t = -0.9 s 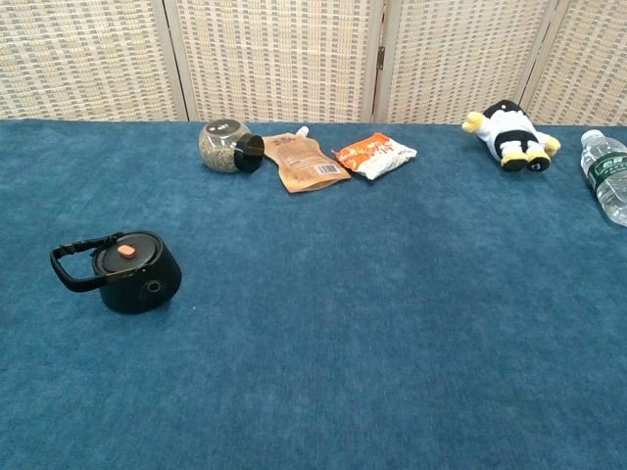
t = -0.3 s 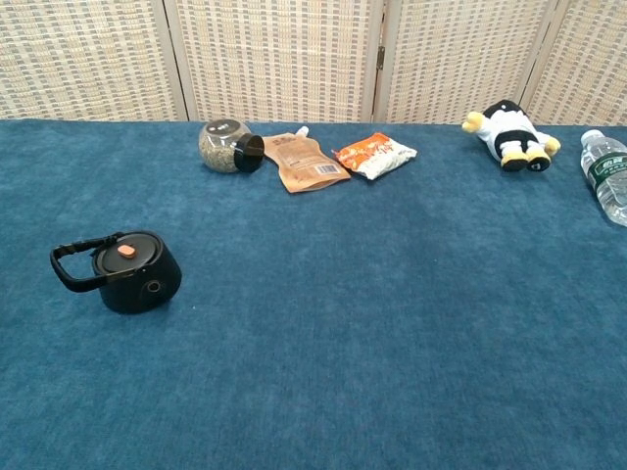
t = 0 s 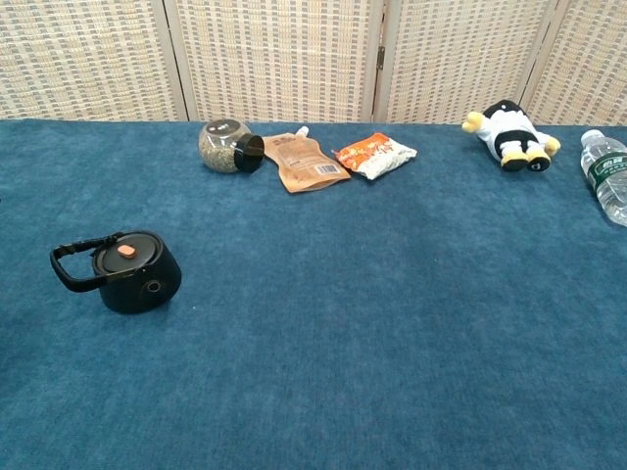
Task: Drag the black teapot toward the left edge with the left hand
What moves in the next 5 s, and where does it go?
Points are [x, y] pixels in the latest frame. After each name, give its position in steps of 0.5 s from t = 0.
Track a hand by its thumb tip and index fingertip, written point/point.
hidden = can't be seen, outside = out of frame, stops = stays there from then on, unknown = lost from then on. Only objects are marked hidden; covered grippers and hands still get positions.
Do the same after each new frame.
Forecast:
black teapot: [131, 271] [131, 271] [131, 271] [131, 271] [131, 271] [131, 272] [129, 274] [128, 276] [125, 280] [116, 286] [88, 289]
left robot hand: outside [25, 288]/[67, 231] [47, 297]/[94, 246] [53, 303]/[96, 259] [58, 310]/[96, 271] [60, 318]/[91, 282] [66, 328]/[86, 296] [66, 340]/[81, 310] [81, 341]/[65, 313] [97, 322]/[44, 288] [91, 273]/[20, 255]

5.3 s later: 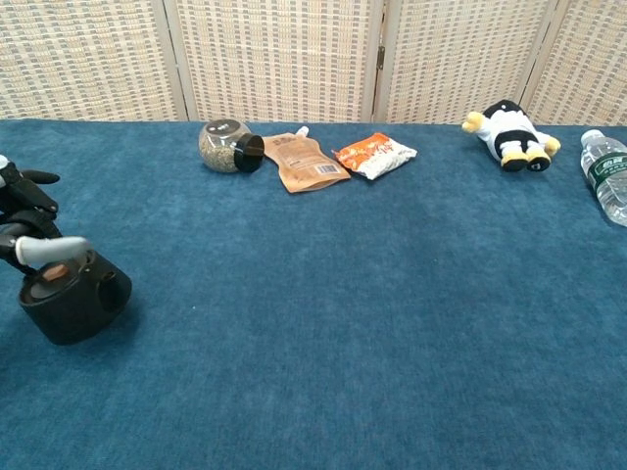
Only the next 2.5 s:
black teapot: [72, 290] [41, 264] [36, 258] [25, 248] [25, 254] [27, 255]
left robot hand: [88, 244]/[5, 235] [33, 160]/[0, 181] [46, 205]/[0, 191] [36, 205]/[0, 188] [41, 211]/[0, 194] [43, 212]/[0, 195]

